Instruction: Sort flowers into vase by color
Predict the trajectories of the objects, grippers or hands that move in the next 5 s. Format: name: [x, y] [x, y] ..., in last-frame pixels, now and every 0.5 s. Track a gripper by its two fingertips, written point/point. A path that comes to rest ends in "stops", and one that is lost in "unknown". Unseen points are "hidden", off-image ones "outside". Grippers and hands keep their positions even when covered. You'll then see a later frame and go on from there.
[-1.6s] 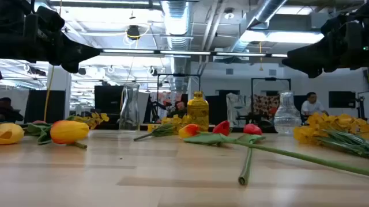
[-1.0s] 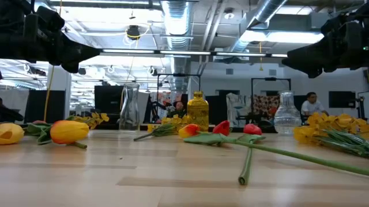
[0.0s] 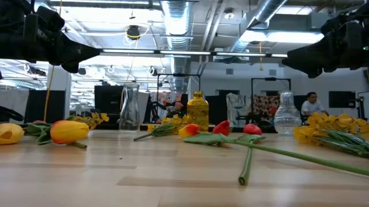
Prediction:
yellow daffodil bunch: [337, 133] [337, 133] [337, 133] [337, 133] [337, 133] [337, 133] [337, 133] [337, 134] [336, 135] [336, 134] [306, 106]
robot's right gripper: [287, 58]/[282, 66] [285, 48]/[281, 61] [285, 44]/[281, 61] outside/[292, 8] outside/[286, 21] [301, 27]/[324, 47] [339, 96]/outside [320, 126]/[360, 134] [319, 145]/[360, 153] [340, 152]/[350, 153] [293, 105]/[296, 106]

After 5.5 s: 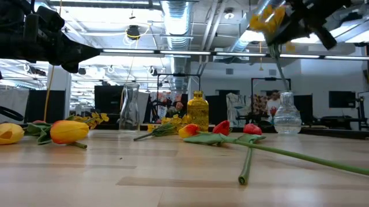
yellow daffodil bunch: [274, 38] [287, 26] [287, 33] [287, 40] [282, 49] [279, 55] [276, 61] [275, 68] [274, 70] stops
robot's right gripper: [268, 42]/[269, 43] [286, 28]/[287, 28] [289, 35]/[291, 35] [287, 41]/[289, 41] [282, 48]/[283, 48] [276, 55]/[279, 54] [274, 62]/[277, 61] [268, 72]/[278, 70] [264, 77]/[277, 74] [267, 70]/[279, 71] [276, 64]/[288, 66]

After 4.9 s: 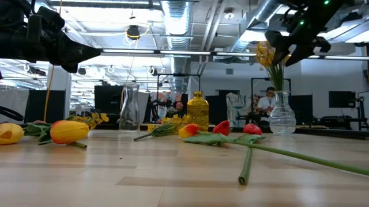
robot's left gripper: [99, 54]/[99, 54] [99, 54]/[99, 54] [99, 54]/[99, 54] [101, 54]/[100, 52] [95, 53]/[94, 40] [95, 41]/[94, 25] [87, 66]/[95, 54] [77, 95]/[91, 87] [69, 116]/[87, 114] [69, 133]/[86, 135] [80, 132]/[87, 133]
robot's right gripper: [274, 65]/[286, 66] [285, 61]/[297, 65] [284, 54]/[293, 64] [269, 42]/[276, 55] [263, 47]/[269, 59] [255, 43]/[261, 57] [250, 55]/[257, 68] [242, 55]/[249, 68] stops

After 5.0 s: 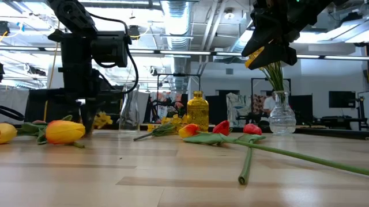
yellow daffodil bunch: [81, 125] [86, 125] [93, 109] [107, 75] [134, 39] [168, 27] [203, 14] [222, 11] [225, 17] [243, 14] [268, 20]
orange-yellow tulip: [63, 131] [35, 132] [53, 110] [55, 90] [7, 130] [10, 130] [12, 129] stops
yellow tulip: [17, 132] [8, 132] [13, 125] [19, 117] [14, 126] stops
pink tulip: [52, 134] [42, 134] stops
robot's left gripper: [80, 132]/[87, 133] [83, 133]/[83, 133] [95, 112]/[95, 112] [109, 78]/[109, 78] [141, 32]/[141, 31] [169, 7]/[170, 6] outside outside outside [204, 6]/outside [174, 5]/outside
robot's right gripper: [243, 56]/[249, 69] [243, 56]/[250, 69] [243, 56]/[250, 69] [242, 55]/[249, 68] [225, 28]/[229, 45] outside/[215, 13] outside/[215, 11] outside outside outside [261, 6]/[262, 7]

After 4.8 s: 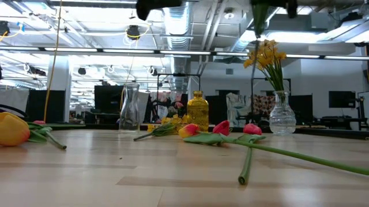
yellow daffodil bunch: [272, 70] [272, 70] [272, 70] [271, 70] [275, 71] [283, 71] [285, 71] stops
yellow daffodil bunch: [260, 17] [279, 24] [285, 30] [285, 40] [282, 49] [279, 55] [279, 57] [278, 57] [278, 58] [280, 61] [284, 62]
clear ribbed glass vase: [283, 114] [283, 114] [283, 114] [283, 114] [286, 114] [292, 114] stops
robot's left gripper: [181, 3]/outside [173, 11]/outside stops
robot's right gripper: [252, 2]/[252, 4] [271, 9]/[272, 10] [278, 19]/[279, 19] [279, 30]/[281, 30] [276, 45]/[277, 45] [272, 52]/[273, 51] [270, 52]/[275, 50] [269, 53]/[276, 49] [267, 52]/[278, 48] [267, 42]/[279, 39] [276, 34]/[286, 30]

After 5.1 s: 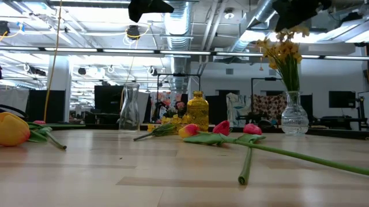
yellow tulip: [14, 126] [14, 126] [14, 126] [14, 126] [14, 126] [14, 126] [14, 126] [14, 126] [19, 123] [33, 96] [62, 50]
robot's left gripper: [173, 10]/outside [166, 11]/outside [111, 41]/[115, 31] [81, 66]/[79, 61] [58, 82]/[56, 81] [61, 106]/[65, 111] [60, 123]/[67, 128] [58, 131]/[62, 134] [72, 128]/[72, 128] [99, 107]/[99, 107] [120, 74]/[120, 74]
robot's right gripper: [276, 31]/[287, 28] [275, 13]/[285, 12] outside/[273, 4] outside/[266, 1] outside/[262, 2] outside/[261, 2] outside/[261, 2] outside/[261, 2] outside/[261, 2] outside/[259, 2] outside

